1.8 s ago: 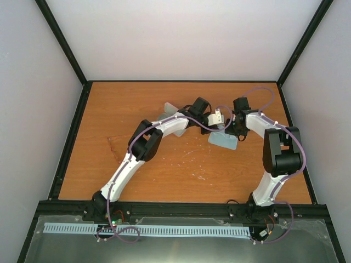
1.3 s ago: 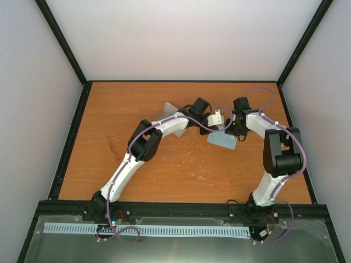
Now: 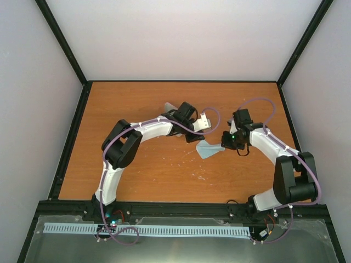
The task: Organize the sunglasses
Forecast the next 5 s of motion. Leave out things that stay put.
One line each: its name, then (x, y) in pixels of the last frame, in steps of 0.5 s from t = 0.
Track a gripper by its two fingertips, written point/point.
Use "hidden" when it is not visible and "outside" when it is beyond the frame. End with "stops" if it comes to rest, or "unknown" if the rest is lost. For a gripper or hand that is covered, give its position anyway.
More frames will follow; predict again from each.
robot's left gripper: (202, 134)/(204, 139) (204, 135)/(205, 139) (202, 139)/(203, 143) (203, 142)/(203, 142) (202, 138)/(202, 138) (204, 132)/(205, 136) (202, 139)/(203, 145) (202, 142)/(202, 148) (203, 144)/(203, 146) stops
robot's right gripper: (223, 145)/(223, 145) (223, 149)/(223, 149) (223, 149)/(223, 149) (224, 149)/(224, 150) (225, 146)/(225, 146) (225, 144)/(225, 144) (225, 153)/(225, 153) stops

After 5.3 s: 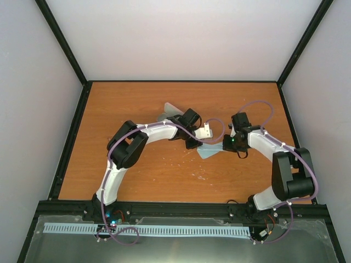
light blue cleaning cloth: (210, 150) (212, 141) (211, 136) (208, 141) (206, 145) (204, 145) stops
robot's left gripper: (202, 145)/(202, 145) (205, 130)/(205, 130) (202, 130)/(202, 130) (199, 140)/(199, 140) (201, 139)/(201, 139) (199, 126)/(199, 126) (197, 129)/(197, 129) (193, 136)/(193, 136) (190, 138)/(191, 141) (191, 133)/(192, 137) (192, 127)/(193, 131)
robot's right gripper: (227, 148)/(227, 148) (227, 137)/(227, 137) (226, 132)/(226, 133) (224, 151)/(224, 151) (220, 146)/(221, 146) (221, 138)/(221, 138) (215, 139)/(215, 139) (213, 147)/(213, 147) (210, 151)/(212, 152) (213, 143)/(221, 145) (213, 143)/(220, 145)

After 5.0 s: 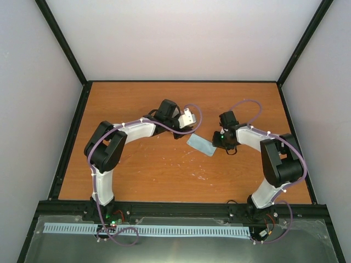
light blue cleaning cloth: (201, 145) (201, 145) (201, 145) (202, 145) (203, 146) (203, 146) (201, 147) (199, 147) (194, 145) (184, 139) (176, 133)
robot's left gripper: (192, 127)/(193, 131) (192, 127)/(193, 131) (191, 127)/(192, 131) (191, 127)/(193, 134) (195, 130)/(196, 135) (195, 133)/(195, 138) (195, 137)/(195, 137) (192, 138)/(192, 138) (186, 139)/(186, 139) (174, 131)/(174, 131) (167, 125)/(167, 125)
robot's right gripper: (213, 143)/(220, 145) (213, 146)/(221, 148) (212, 147)/(216, 148) (215, 148)/(215, 148) (216, 148)/(216, 148) (216, 147)/(217, 147) (216, 147)/(216, 147) (214, 148)/(214, 148) (207, 145)/(207, 145) (196, 139)/(197, 139) (187, 132)/(188, 132)

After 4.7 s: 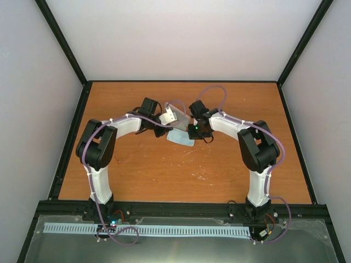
light blue cleaning cloth: (181, 137) (175, 131) (173, 127) stops
robot's left gripper: (172, 129)/(172, 129) (165, 121)/(165, 121) (167, 117)/(167, 117) (164, 114)/(164, 114) (164, 114)/(164, 114) (165, 112)/(165, 113) (164, 113)/(165, 116) (163, 111)/(164, 115) (157, 113)/(157, 113) (156, 114)/(156, 114) (157, 118)/(157, 118)
robot's right gripper: (193, 137)/(193, 137) (186, 130)/(186, 130) (184, 128)/(184, 128) (183, 128)/(183, 128) (182, 129)/(182, 129) (182, 129)/(182, 129) (181, 129)/(184, 129) (179, 127)/(185, 126) (188, 126)/(192, 126) (196, 132)/(196, 132) (192, 130)/(192, 130)

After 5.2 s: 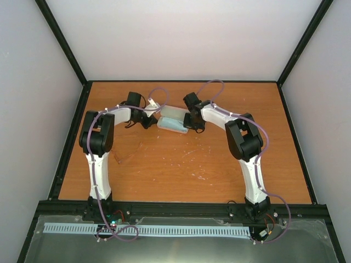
translucent orange sunglasses: (121, 149) (121, 149) (121, 149) (121, 149) (121, 149) (121, 149) (127, 147) (133, 144) (137, 142) stops
robot's left gripper: (158, 122)/(158, 122) (158, 126)/(158, 127) (152, 123)/(156, 127) (102, 96)/(108, 98) (104, 124)/(108, 129) (100, 144)/(102, 146) (108, 151)/(111, 153) (121, 144)/(124, 148) (116, 133)/(121, 138) (86, 133)/(93, 136) (89, 133)/(96, 136)
robot's right gripper: (190, 127)/(190, 127) (192, 125)/(192, 125) (194, 122)/(201, 123) (141, 109)/(149, 105) (135, 130)/(144, 126) (133, 136)/(141, 131) (133, 136)/(142, 131) (132, 139)/(141, 134) (130, 140)/(138, 134) (128, 149)/(135, 141) (134, 149)/(136, 147)

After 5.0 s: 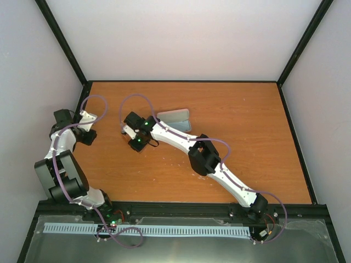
translucent orange sunglasses: (137, 142) (138, 143) (139, 146) (141, 147) (142, 151) (142, 155) (143, 160) (143, 161) (143, 161) (156, 158) (191, 150)
robot's left gripper: (89, 133)/(96, 136) (104, 131)/(110, 133) (113, 133)/(116, 135) (125, 136)/(128, 138) (130, 149)/(132, 150) (128, 153)/(130, 154) (97, 121)/(100, 122) (94, 122)/(96, 122) (97, 127)/(99, 127) (101, 126)/(104, 127) (122, 121)/(124, 122)
robot's right gripper: (134, 149)/(136, 147) (142, 154)/(143, 153) (148, 153)/(149, 152) (158, 151)/(158, 151) (157, 150)/(157, 150) (160, 146)/(168, 143) (144, 165)/(148, 158) (142, 169)/(145, 161) (141, 171)/(143, 167) (146, 164)/(146, 163) (191, 151)/(191, 150)

